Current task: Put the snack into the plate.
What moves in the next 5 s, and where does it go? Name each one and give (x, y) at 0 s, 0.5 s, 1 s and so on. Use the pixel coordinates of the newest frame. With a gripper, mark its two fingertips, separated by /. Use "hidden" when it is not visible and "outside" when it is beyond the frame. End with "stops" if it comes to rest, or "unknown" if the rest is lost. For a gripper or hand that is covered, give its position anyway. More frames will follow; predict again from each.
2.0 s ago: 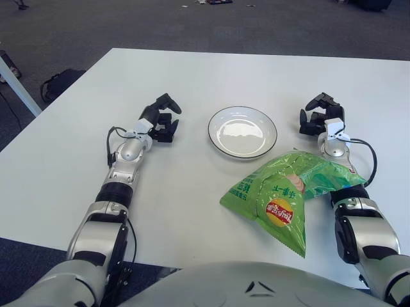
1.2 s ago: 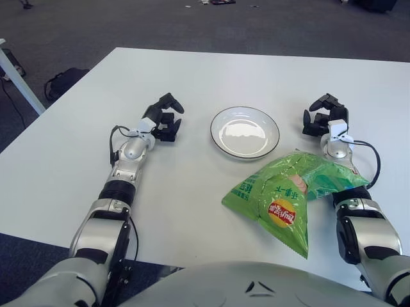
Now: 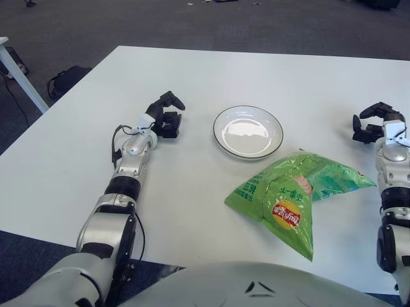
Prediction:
green chip bag: (295, 191) (295, 191) (293, 190) (293, 190) (293, 190) (293, 190) (293, 190) (293, 190) (293, 190) (296, 189) (298, 172)
left gripper: (181, 114)/(184, 109) (184, 116)/(187, 111) (193, 134)/(197, 123) (201, 153)/(215, 132) (210, 165)/(243, 132) (213, 179)/(262, 144) (215, 191)/(277, 162) (217, 193)/(285, 173) (217, 193)/(289, 185) (219, 195)/(292, 193) (226, 183)/(295, 181)
right gripper: (355, 115)/(360, 117) (385, 103)/(391, 104) (395, 109)/(402, 111) (393, 110)/(401, 112) (391, 110)/(400, 112) (392, 114)/(401, 115) (392, 120)/(403, 120) (392, 120)/(403, 120) (392, 119)/(403, 119) (393, 118)/(403, 117) (392, 111)/(403, 109)

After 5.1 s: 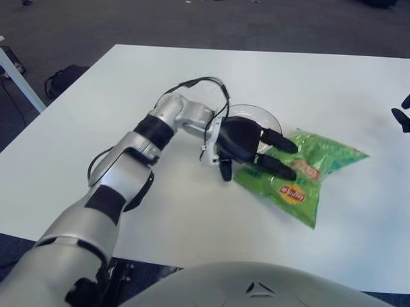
green chip bag: (298, 168) (306, 160) (306, 160) (307, 160) (307, 160) (307, 160) (307, 160) (307, 159) (308, 156) (311, 150) (313, 136)
left gripper: (227, 180)/(296, 177) (252, 160)/(317, 148) (274, 150)/(332, 129) (287, 140)/(336, 118) (286, 138)/(321, 125) (276, 142)/(309, 136) (259, 150)/(307, 146) (249, 162)/(302, 161) (249, 164)/(296, 163) (258, 161)/(303, 158) (270, 154)/(309, 146)
right gripper: (392, 109)/(402, 107) (388, 99)/(398, 97) (382, 102)/(391, 99) (377, 105)/(386, 103) (377, 106)/(386, 105) (380, 105)/(389, 104) (380, 106)/(389, 104) (380, 106)/(388, 104) (379, 105)/(388, 103) (378, 106)/(387, 104) (375, 109)/(383, 107)

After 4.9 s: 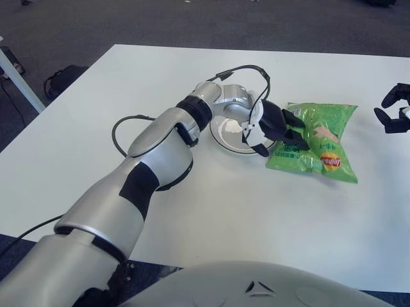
green chip bag: (313, 139) (313, 127) (312, 125) (311, 122) (311, 119) stops
left gripper: (268, 155)/(308, 149) (279, 148)/(311, 136) (281, 144)/(310, 130) (283, 140)/(309, 125) (287, 137)/(310, 120) (290, 130)/(315, 109) (264, 103)/(292, 73) (234, 94)/(249, 60) (217, 103)/(226, 70) (199, 111)/(202, 80) (187, 119)/(185, 88)
right gripper: (375, 108)/(382, 106) (375, 111)/(383, 109) (373, 99)/(381, 96) (371, 86)/(380, 82) (367, 74)/(376, 69) (354, 66)/(365, 59) (337, 66)/(349, 57) (323, 77)/(334, 64) (315, 90)/(319, 72) (308, 103)/(305, 80) (303, 111)/(295, 85)

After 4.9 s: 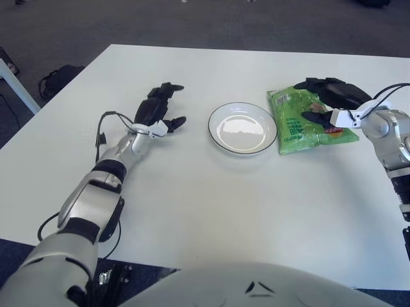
green chip bag: (307, 120) (309, 120) (309, 121) (308, 123) (310, 123) (313, 121) (316, 120) (318, 120) (301, 109) (280, 95) (266, 93)
left gripper: (186, 118)/(184, 88) (189, 120)/(187, 89) (189, 120)/(187, 90) (189, 120)/(187, 91) (190, 120)/(188, 93) (192, 121)/(188, 98) (193, 122)/(188, 101) stops
right gripper: (302, 114)/(294, 87) (304, 105)/(296, 80) (302, 110)/(293, 89) (303, 114)/(292, 96) (303, 115)/(297, 98) (306, 113)/(306, 96) (312, 113)/(313, 95) (316, 113)/(316, 95) (299, 102)/(299, 83) (278, 90)/(275, 69) (274, 83)/(271, 63)

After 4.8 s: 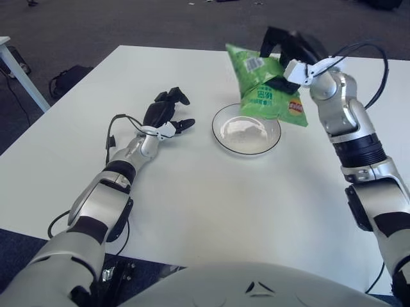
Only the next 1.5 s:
green chip bag: (267, 86) (264, 102) (262, 118) (259, 134)
right gripper: (265, 82)/(261, 60) (288, 84)/(286, 67) (310, 87)/(310, 74) (332, 89)/(334, 81)

